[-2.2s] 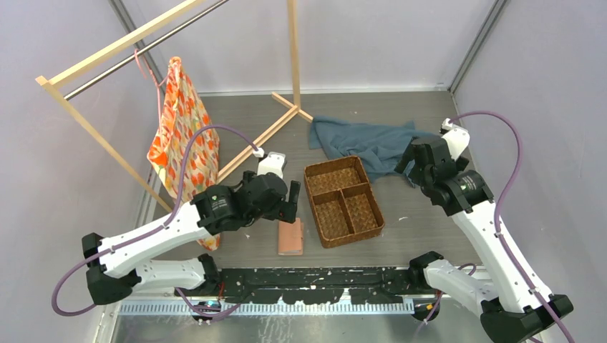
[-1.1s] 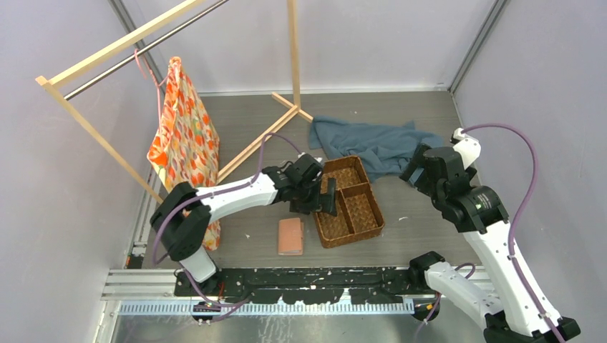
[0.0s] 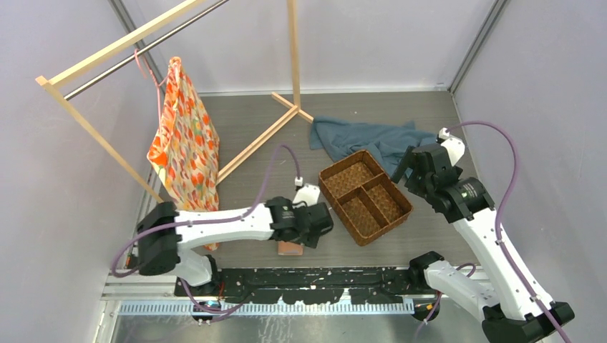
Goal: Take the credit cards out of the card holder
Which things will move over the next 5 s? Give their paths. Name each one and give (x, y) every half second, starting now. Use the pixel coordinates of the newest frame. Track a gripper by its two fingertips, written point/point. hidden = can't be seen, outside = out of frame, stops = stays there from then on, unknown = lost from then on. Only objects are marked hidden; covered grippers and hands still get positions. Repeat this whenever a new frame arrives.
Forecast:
tan leather card holder: (290, 236) (290, 236) (290, 236) (290, 236) (289, 236) (292, 234) (297, 232) (299, 227) (297, 219) (303, 219) (314, 231)
robot's left gripper: (284, 229)/(309, 236) (291, 236)/(304, 240) (294, 238)/(301, 240) (298, 228)/(299, 228) (281, 228)/(304, 240) (284, 237)/(294, 242) (288, 235)/(289, 235) (292, 228)/(293, 228) (301, 219)/(301, 219) (307, 220)/(307, 220) (306, 230)/(306, 230)

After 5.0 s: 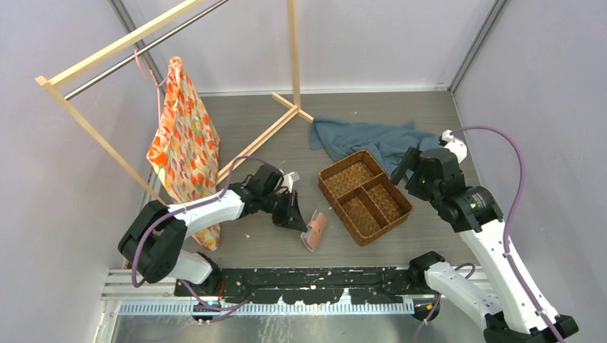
brown wicker basket: (364, 197) (364, 197) (365, 196) (367, 195) (375, 186) stops
robot's left gripper: (306, 230)/(307, 230) (281, 219)/(296, 218) (268, 220)/(286, 221) (270, 221)/(289, 222) (276, 225)/(294, 226) (295, 228)/(308, 231) (299, 229)/(310, 232) (307, 227)/(307, 227) (297, 223)/(298, 223) (285, 230)/(286, 230) (303, 225)/(303, 225)
robot's right gripper: (395, 173)/(424, 186) (374, 173)/(401, 183) (318, 214)/(343, 214) (322, 229)/(342, 230) (337, 213)/(356, 217) (321, 223)/(337, 229) (321, 224)/(336, 231) (320, 224)/(334, 231) (323, 226)/(339, 232) (312, 223)/(335, 227) (324, 211)/(349, 217)

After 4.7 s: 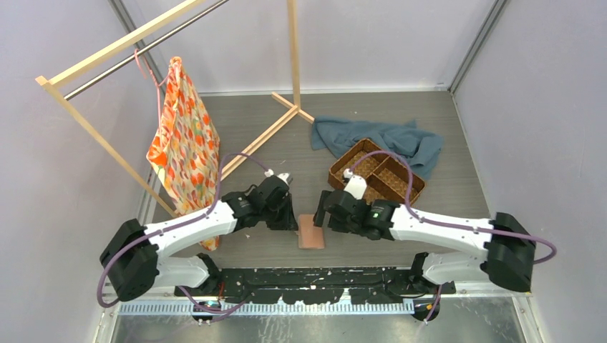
tan leather card holder: (311, 231) (325, 229) (332, 229) (316, 231) (311, 232) stops
robot's left gripper: (296, 227)/(297, 227) (313, 222)/(313, 222) (300, 223)/(300, 223) (278, 230)/(278, 230) (273, 233)/(273, 233) (272, 233)/(273, 233) (273, 234)/(273, 234) (275, 234)/(276, 234) (275, 234)/(276, 234) (270, 225)/(274, 225) (280, 225)/(289, 224)
robot's right gripper: (315, 218)/(341, 223) (324, 214)/(350, 219) (325, 218)/(346, 222) (330, 223)/(337, 224) (330, 229)/(332, 230) (333, 228)/(335, 229) (329, 232)/(331, 232) (318, 229)/(320, 230) (303, 229)/(305, 229) (301, 229)/(311, 229) (303, 223)/(316, 223)

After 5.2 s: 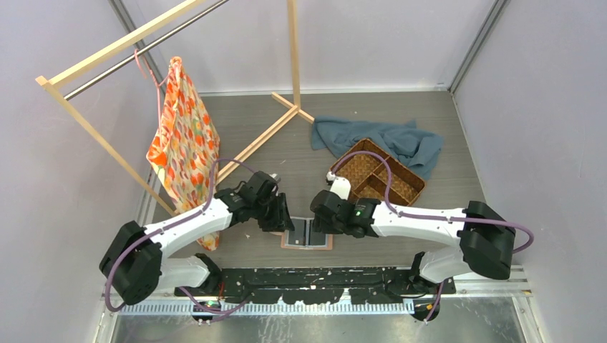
robot's left gripper: (285, 229)/(293, 227) (285, 230)/(294, 228) (287, 231)/(296, 229) (291, 231)/(299, 229) (302, 231)/(309, 228) (320, 233)/(327, 232) (313, 220)/(318, 219) (293, 234)/(296, 233) stops
robot's right gripper: (314, 225)/(325, 225) (325, 229)/(335, 230) (325, 230)/(335, 231) (324, 230)/(334, 231) (323, 230)/(333, 231) (342, 218)/(353, 222) (340, 220)/(351, 223) (306, 227)/(316, 229) (309, 227)/(316, 230) (313, 228)/(315, 230) (314, 230)/(314, 230)

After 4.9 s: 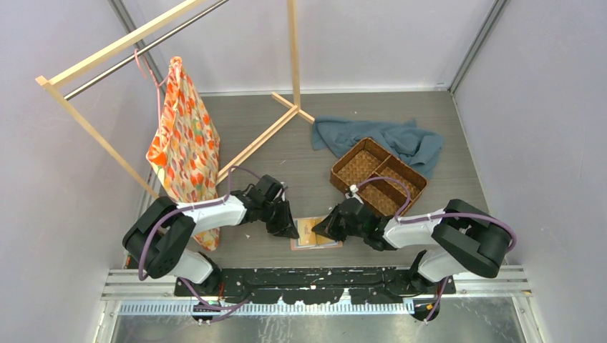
gold credit card: (307, 232) (315, 233) (321, 231) (328, 228) (336, 213) (347, 183) (360, 168) (357, 163) (355, 162) (356, 160) (359, 157)
robot's left gripper: (297, 236)/(298, 236) (298, 236)/(300, 235) (296, 235)/(299, 235) (290, 232)/(294, 231) (289, 228)/(293, 227) (288, 227)/(292, 226) (287, 226)/(291, 225) stops
robot's right gripper: (314, 230)/(314, 230) (322, 230)/(322, 230) (329, 230)/(329, 230) (337, 228)/(337, 228) (338, 219)/(338, 219) (352, 179)/(352, 179) (369, 164)/(369, 164) (363, 160)/(363, 160) (361, 160)/(361, 160) (361, 159)/(361, 159) (362, 150)/(362, 150)

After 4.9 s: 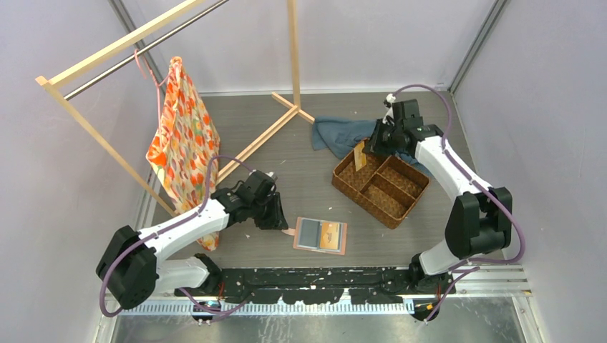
gold credit card: (359, 155) (357, 166) (355, 176) (352, 175) (350, 175) stops
robot's left gripper: (283, 227)/(287, 226) (282, 228)/(287, 227) (282, 229)/(286, 228) (281, 230)/(286, 229) (281, 230)/(286, 229) (281, 230)/(286, 229) (281, 230)/(285, 229) (282, 230)/(287, 229) (300, 224)/(306, 222) (317, 234)/(326, 232) (316, 237)/(322, 235)
robot's right gripper: (364, 152)/(364, 152) (363, 162)/(363, 162) (353, 167)/(353, 167) (351, 163)/(351, 163) (349, 170)/(349, 170) (348, 169)/(348, 169) (348, 172)/(353, 170) (349, 156)/(366, 150) (350, 212)/(358, 214) (342, 225)/(345, 227) (338, 226)/(339, 227)

